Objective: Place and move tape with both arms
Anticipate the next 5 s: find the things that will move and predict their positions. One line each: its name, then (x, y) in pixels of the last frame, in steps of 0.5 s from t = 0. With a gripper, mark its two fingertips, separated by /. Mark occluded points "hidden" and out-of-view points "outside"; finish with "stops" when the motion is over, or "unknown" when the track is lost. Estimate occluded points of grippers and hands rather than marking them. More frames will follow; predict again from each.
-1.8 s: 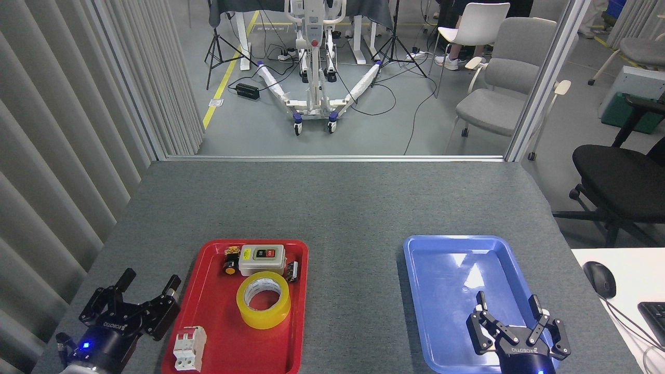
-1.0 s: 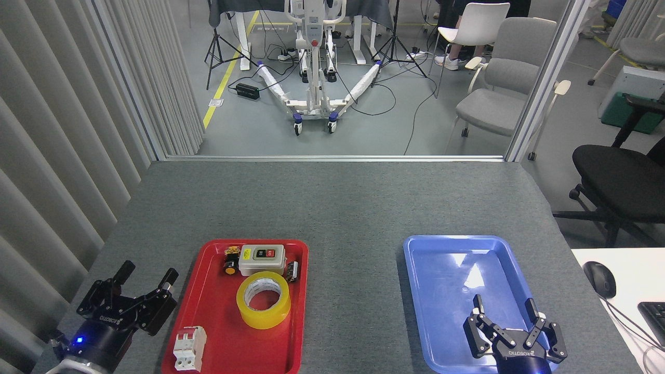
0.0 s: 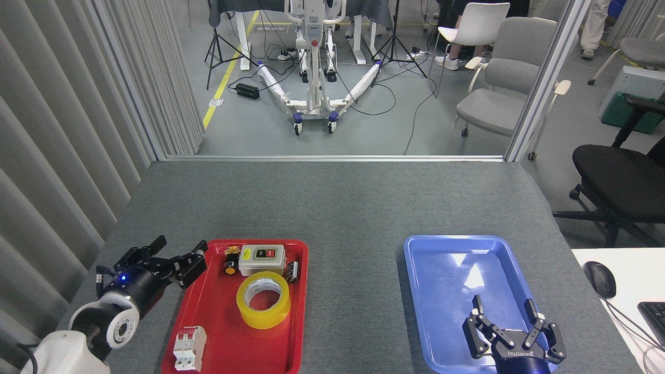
yellow tape roll: (264, 300) (264, 300) (264, 300) (264, 300) (264, 300) (264, 300) (264, 300) (274, 307) (258, 272) (315, 271) (357, 277)
robot's left gripper: (170, 237)/(207, 242) (194, 244)/(228, 238) (228, 254)/(259, 258) (225, 266)/(255, 271) (233, 284)/(263, 291) (236, 293)/(266, 298) (249, 300)/(255, 301) (259, 302)/(259, 302) (244, 264)/(244, 264) (296, 238)/(296, 238) (350, 271)/(350, 271)
robot's right gripper: (524, 300)/(476, 297) (521, 302)/(473, 300) (520, 302)/(472, 300) (523, 297)/(474, 295) (521, 305)/(472, 304) (518, 307)/(470, 307) (519, 306)/(470, 306) (521, 304)/(472, 305) (520, 304)/(471, 306) (488, 294)/(445, 304) (450, 293)/(415, 317)

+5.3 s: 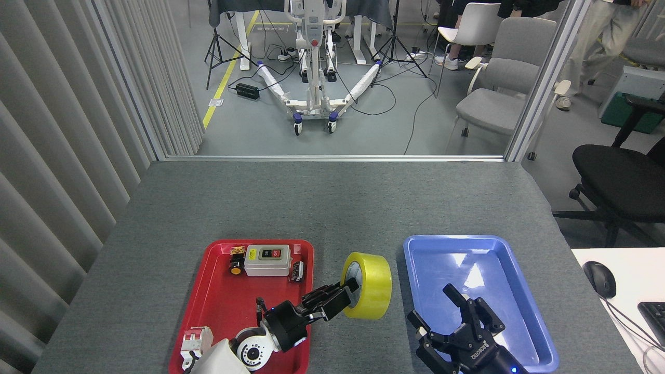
yellow tape roll: (367, 286) (373, 292) (379, 293) (388, 302) (394, 301) (406, 291) (439, 275) (493, 262) (512, 275) (497, 283) (478, 291)
robot's left gripper: (359, 278)/(359, 278) (365, 285)/(365, 285) (371, 284)/(371, 284) (380, 295)/(380, 295) (373, 294)/(384, 300) (354, 283)/(369, 292) (248, 257)/(268, 261) (186, 267)/(226, 275) (185, 284)/(226, 291) (194, 285)/(235, 291) (194, 285)/(235, 291)
robot's right gripper: (444, 287)/(411, 313) (428, 288)/(400, 316) (409, 293)/(385, 322) (392, 289)/(375, 311) (377, 303)/(371, 311) (375, 307)/(375, 307) (413, 281)/(413, 281) (462, 265)/(462, 265) (489, 285)/(487, 285) (480, 286)/(462, 290) (479, 292)/(452, 297)

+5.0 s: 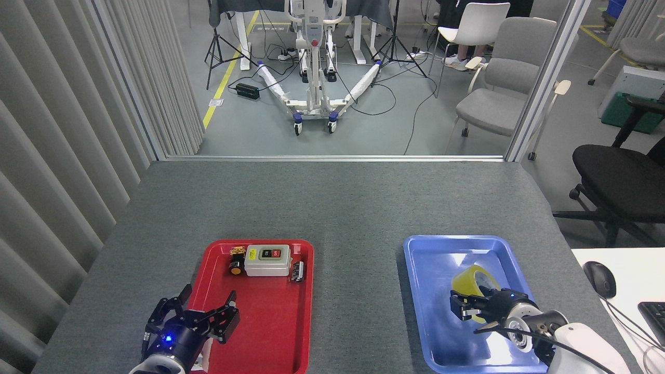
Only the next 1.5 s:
robot's left gripper: (195, 285)/(235, 291) (195, 284)/(236, 290) (195, 283)/(236, 289) (177, 278)/(219, 282)
robot's right gripper: (479, 291)/(452, 296) (494, 276)/(456, 281) (518, 267)/(485, 274) (546, 299)/(501, 299)

